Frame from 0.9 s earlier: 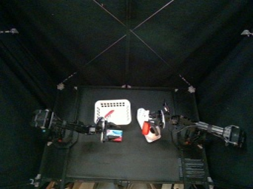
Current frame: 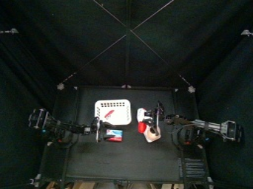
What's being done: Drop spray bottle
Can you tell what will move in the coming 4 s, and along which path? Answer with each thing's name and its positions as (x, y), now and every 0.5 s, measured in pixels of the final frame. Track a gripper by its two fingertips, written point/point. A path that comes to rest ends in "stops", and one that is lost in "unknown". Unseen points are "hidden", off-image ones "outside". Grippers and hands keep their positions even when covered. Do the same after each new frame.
red and white spray bottle: (142, 125) (140, 128) (137, 130) (135, 133) (133, 136) (131, 138) (130, 139) stops
right gripper: (141, 121)/(142, 115) (139, 125)/(141, 118) (136, 129)/(139, 121) (134, 134)/(138, 125) (133, 138)/(137, 130) (130, 142)/(134, 133) (128, 143)/(134, 134) (128, 144)/(135, 134) (129, 145)/(136, 135)

